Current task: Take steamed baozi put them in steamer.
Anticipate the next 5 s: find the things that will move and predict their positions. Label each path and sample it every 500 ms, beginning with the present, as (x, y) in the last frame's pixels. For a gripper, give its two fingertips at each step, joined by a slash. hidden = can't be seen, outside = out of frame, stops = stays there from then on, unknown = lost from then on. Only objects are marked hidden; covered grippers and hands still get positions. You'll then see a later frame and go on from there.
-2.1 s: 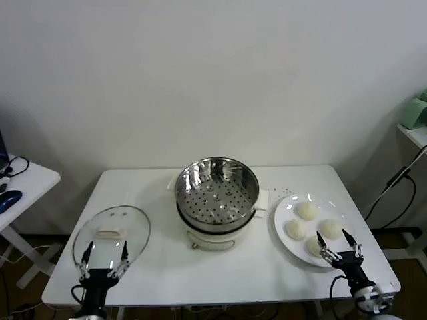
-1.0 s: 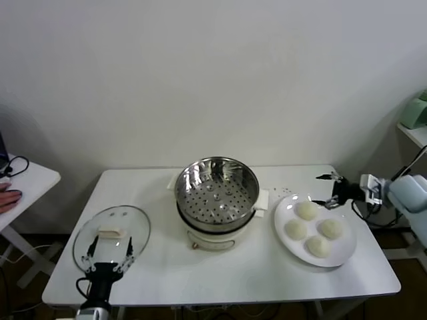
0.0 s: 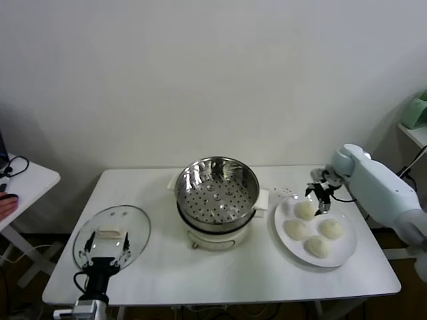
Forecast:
white baozi: (306, 211) (305, 211) (304, 210) (303, 195) (279, 174) (241, 153) (218, 166) (219, 173) (220, 179) stops
robot's left gripper: (93, 234)/(124, 234) (91, 235)/(123, 235) (91, 235)/(122, 235) (90, 237)/(122, 236) (91, 238)/(123, 238) (92, 240)/(124, 240) (89, 243)/(122, 242) (91, 244)/(123, 243) (91, 246)/(123, 244) (90, 244)/(122, 242) (93, 240)/(125, 239)
robot's right gripper: (304, 199)/(313, 219) (301, 203)/(309, 222) (301, 203)/(308, 219) (298, 188)/(306, 203) (269, 150)/(285, 163) (220, 156)/(240, 161) (209, 171)/(229, 171) (211, 182)/(229, 182) (209, 184)/(232, 184) (213, 171)/(237, 173) (255, 156)/(275, 173)

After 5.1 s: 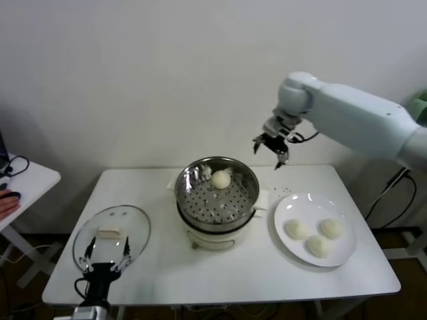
white baozi: (296, 229) (296, 229) (296, 229) (296, 229) (296, 229) (296, 228) (282, 202) (266, 170) (242, 159) (213, 180) (203, 194)
robot's left gripper: (93, 240)/(125, 239) (89, 242)/(122, 240) (91, 245)/(123, 243) (90, 247)/(122, 245) (91, 246)/(123, 244) (91, 246)/(123, 244) (92, 244)/(124, 242) (97, 241)/(128, 240) (106, 236)/(137, 237) (109, 238)/(140, 238) (110, 238)/(141, 239)
robot's right gripper: (266, 157)/(284, 176) (297, 188)/(309, 210) (296, 212)/(304, 234) (290, 218)/(297, 240) (292, 220)/(299, 241) (292, 221)/(297, 239) (293, 207)/(297, 225) (275, 155)/(276, 172) (230, 153)/(232, 170) (208, 179)/(210, 196) (201, 189)/(202, 206)

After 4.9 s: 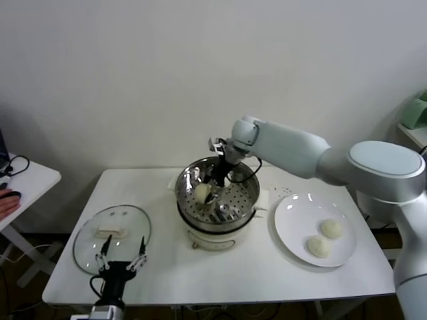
white baozi: (318, 246) (318, 246) (318, 246) (318, 246) (318, 246) (318, 246) (318, 246) (318, 246) (318, 246) (318, 246) (316, 238)
robot's right gripper: (201, 188)/(204, 205) (199, 189)/(201, 206) (198, 190)/(200, 207) (201, 186)/(204, 206) (225, 167)/(231, 188) (283, 182)/(295, 204) (310, 214)/(323, 237) (311, 231)/(324, 254) (311, 237)/(324, 260) (311, 239)/(323, 259) (310, 235)/(321, 253)

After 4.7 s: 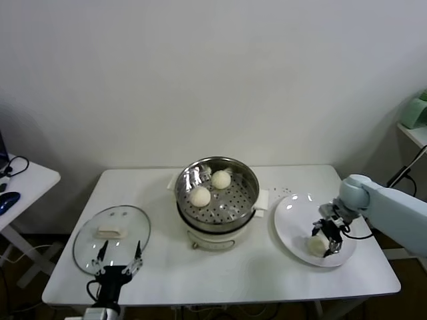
white baozi: (318, 245) (314, 233) (283, 192) (252, 167) (225, 196) (222, 208) (221, 213) stops
robot's left gripper: (106, 243)/(137, 243) (107, 244)/(138, 244) (113, 246)/(143, 247) (109, 248)/(140, 249) (111, 253)/(142, 255) (117, 255)/(146, 258) (119, 254)/(149, 257) (120, 254)/(150, 257) (121, 254)/(151, 257) (116, 248)/(146, 251) (117, 239)/(146, 242)
robot's right gripper: (311, 238)/(322, 258) (305, 222)/(317, 240) (282, 162)/(302, 172) (235, 172)/(257, 172) (212, 201)/(233, 197) (210, 213)/(231, 208) (209, 219)/(231, 215) (210, 222)/(233, 218) (207, 216)/(233, 212) (218, 188)/(244, 189) (275, 172)/(294, 191)

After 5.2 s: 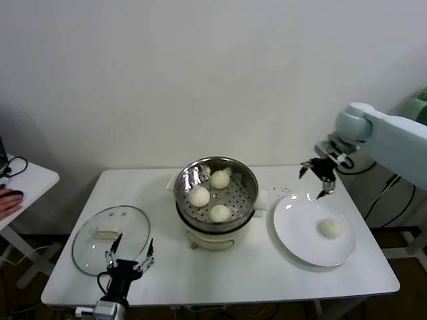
white baozi: (331, 229) (331, 229) (331, 229) (331, 229) (331, 228) (325, 218) (302, 194) (263, 169) (238, 177) (236, 190) (239, 194)
robot's left gripper: (119, 236)/(149, 240) (122, 236)/(152, 240) (117, 240)/(148, 244) (116, 241)/(146, 245) (116, 241)/(146, 245) (117, 242)/(147, 246) (124, 235)/(154, 240) (131, 230)/(161, 235) (128, 229)/(158, 233) stops
robot's right gripper: (299, 180)/(316, 201) (330, 204)/(344, 225) (330, 214)/(342, 235) (325, 218)/(335, 240) (324, 221)/(333, 239) (324, 217)/(332, 235) (297, 181)/(301, 198) (262, 158)/(263, 174) (236, 172)/(238, 187) (233, 188)/(234, 203) (238, 189)/(239, 204)

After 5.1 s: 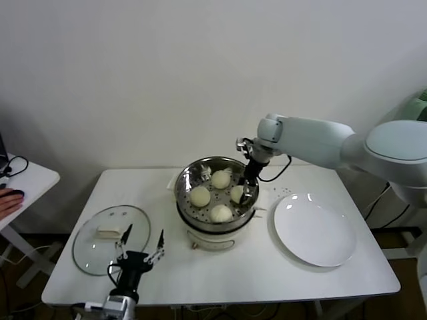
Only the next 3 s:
robot's left gripper: (129, 227)/(159, 232) (130, 227)/(160, 231) (129, 224)/(159, 228) (113, 223)/(144, 226) (101, 219)/(134, 221) (96, 215)/(129, 216) (97, 214)/(130, 215)
robot's right gripper: (238, 190)/(239, 205) (237, 187)/(239, 206) (235, 179)/(237, 198) (230, 156)/(230, 178) (247, 136)/(238, 158) (271, 135)/(254, 154) (298, 162)/(276, 173)

